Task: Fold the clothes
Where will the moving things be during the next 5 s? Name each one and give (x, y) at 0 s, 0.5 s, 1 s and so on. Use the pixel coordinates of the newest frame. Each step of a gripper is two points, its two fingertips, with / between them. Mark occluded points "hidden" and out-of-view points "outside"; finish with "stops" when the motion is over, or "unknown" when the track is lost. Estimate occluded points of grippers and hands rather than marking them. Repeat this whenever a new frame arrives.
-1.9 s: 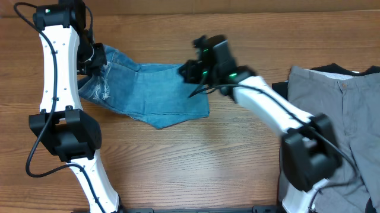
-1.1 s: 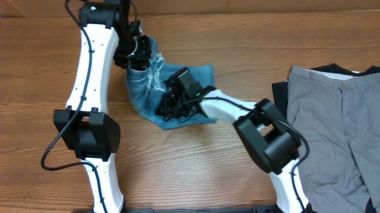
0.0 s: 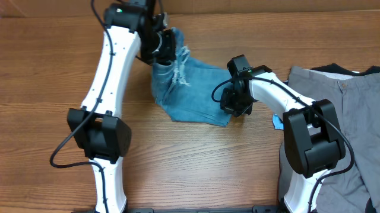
blue denim shorts: (190, 89) (199, 92) (206, 94) (210, 92) (209, 92) (208, 92) (208, 92) (214, 95) (188, 73) (134, 62) (74, 63)
robot's left gripper: (176, 57)/(176, 57) (214, 73)/(221, 72) (202, 72)/(211, 71) (192, 71)/(196, 71) (186, 94)/(188, 94) (172, 94)/(183, 94) (164, 76)/(185, 75) (188, 91)/(195, 91) (184, 82)/(184, 82) (65, 68)/(70, 62) (62, 98)/(77, 76)
robot's right gripper: (227, 112)/(228, 112) (224, 111)/(229, 113) (238, 122)/(251, 125) (242, 78)/(249, 79) (225, 111)/(227, 112) (232, 120)/(236, 121) (236, 102)/(246, 104) (237, 102)/(249, 103) (237, 104)/(249, 106) stops

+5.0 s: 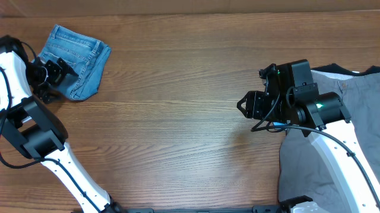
blue denim shorts: (74, 63) (75, 63) (79, 60) (82, 57) stops
robot's left gripper: (62, 98)/(77, 76) (41, 84)/(58, 71) (78, 81)/(81, 80) (93, 72)/(110, 58) (51, 46)/(90, 38) (48, 80)/(99, 78) (50, 77)/(100, 76) stops
robot's right gripper: (238, 107)/(250, 108) (239, 107)/(250, 109) (239, 107)/(251, 109) (242, 104)/(255, 106) (260, 86)/(286, 83) (266, 109)/(300, 103) (267, 109)/(301, 103) (271, 97)/(312, 80) (261, 133)/(293, 122) (252, 130)/(282, 120) (252, 130)/(281, 120)

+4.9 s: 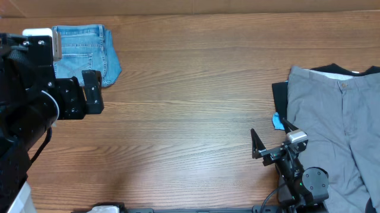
robot's left gripper: (50, 77)/(100, 75) (50, 77)/(100, 75) (48, 62)/(98, 61) (74, 112)/(115, 111) (94, 122)/(127, 120) (101, 126)/(131, 124) stops

